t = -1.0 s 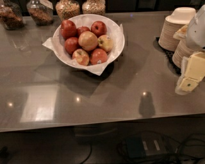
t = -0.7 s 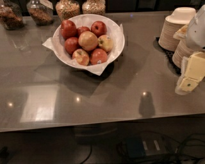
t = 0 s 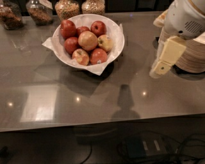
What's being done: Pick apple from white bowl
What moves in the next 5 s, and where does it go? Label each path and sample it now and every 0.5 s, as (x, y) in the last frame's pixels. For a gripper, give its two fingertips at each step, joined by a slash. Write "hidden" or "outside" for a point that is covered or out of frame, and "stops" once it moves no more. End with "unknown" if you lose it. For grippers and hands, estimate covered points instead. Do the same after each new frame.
robot gripper: (154, 76)/(154, 23) (119, 54)/(129, 8) (91, 37)/(104, 1) (89, 42)/(104, 8) (86, 46)/(104, 15) (85, 51)/(103, 23) (85, 51)/(98, 28) (85, 50)/(94, 31) (83, 50)/(91, 32) (83, 49)/(90, 34) (83, 48)/(89, 34)

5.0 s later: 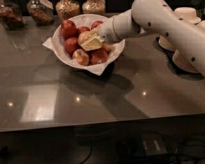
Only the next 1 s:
yellow-red apple: (87, 40) (86, 39) (86, 34)
robot gripper: (83, 48)/(89, 34) (82, 46)/(89, 32) (82, 42)/(88, 27)

